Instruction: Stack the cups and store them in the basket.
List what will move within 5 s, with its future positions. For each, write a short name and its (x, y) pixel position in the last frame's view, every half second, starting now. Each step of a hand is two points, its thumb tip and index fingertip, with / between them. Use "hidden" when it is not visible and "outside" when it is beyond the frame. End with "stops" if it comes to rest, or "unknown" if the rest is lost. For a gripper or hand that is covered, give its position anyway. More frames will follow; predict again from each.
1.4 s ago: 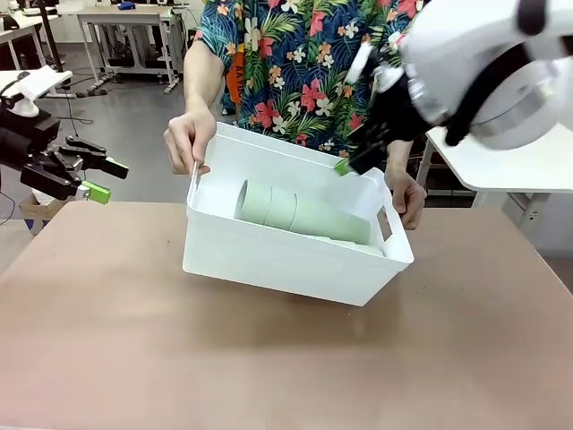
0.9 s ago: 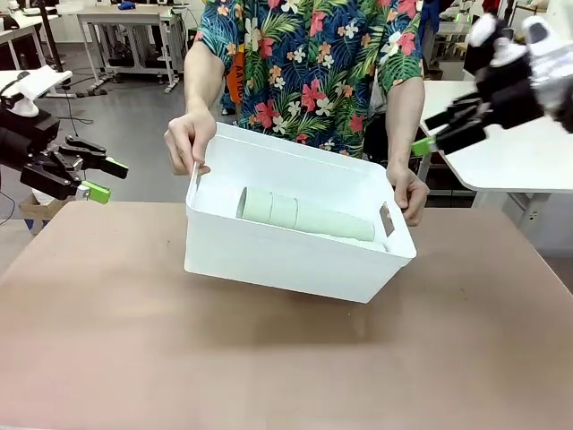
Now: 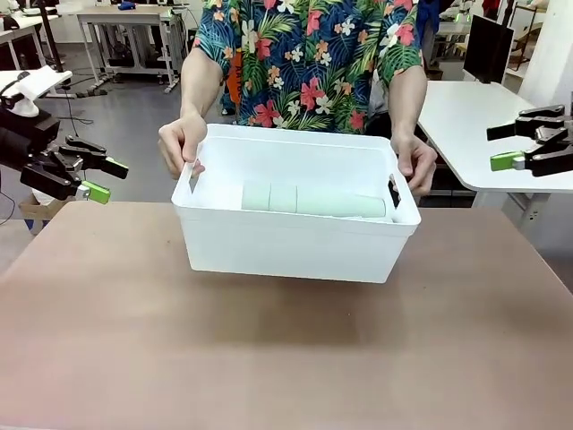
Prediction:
white plastic basket: (295, 204) (296, 202) (299, 199) (297, 177) (303, 159) (319, 146) (350, 132) (392, 115) (421, 99) (440, 87) (451, 85)
stack of pale green cups: (312, 203) (313, 202) (315, 200) (307, 175) (306, 154) (316, 139) (346, 124) (393, 106) hidden hidden hidden
hand on the left: (189, 159)/(182, 173) (191, 156)/(184, 170) (193, 152)/(187, 167) (201, 132)/(195, 145) (219, 120)/(215, 133) (253, 120)/(253, 133) (305, 113)/(308, 126) (375, 99)/(379, 111) (422, 86)/(426, 95) (449, 76)/(454, 84) (464, 74)/(469, 82)
hand on the right: (406, 172)/(411, 187) (406, 170)/(411, 185) (407, 168)/(412, 183) (394, 145)/(400, 159) (383, 124)/(391, 136) (378, 106)/(386, 112) (387, 88)/(397, 92) (409, 73)/(419, 76) (423, 60)/(434, 63) (429, 53)/(441, 55) (430, 51)/(441, 54)

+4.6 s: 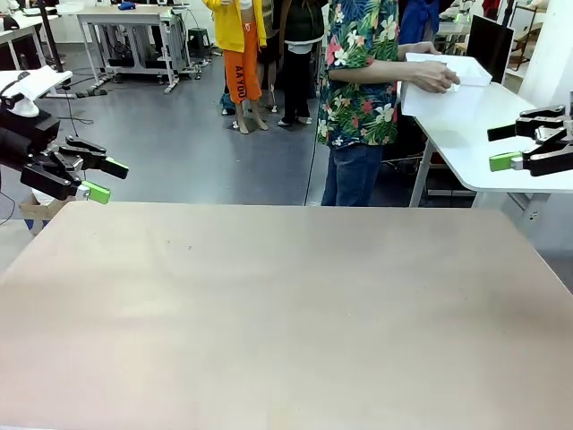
white plastic basket: (444, 86) (452, 85) (475, 90) (489, 101) (494, 106) stops
hand on the left: (455, 74)/(459, 82) (466, 73)/(471, 82) (494, 77)/(500, 84) (515, 89)/(519, 97) (519, 96)/(523, 105) (501, 105)/(502, 113) (426, 138)/(423, 146) (380, 160)/(376, 167) (375, 159)/(371, 166) (372, 155)/(368, 163) (381, 158)/(377, 166)
hand on the right: (430, 53)/(441, 55) (431, 51)/(441, 54) (449, 58)/(461, 60) (464, 69)/(474, 72) (469, 73)/(478, 76) outside outside outside outside outside outside

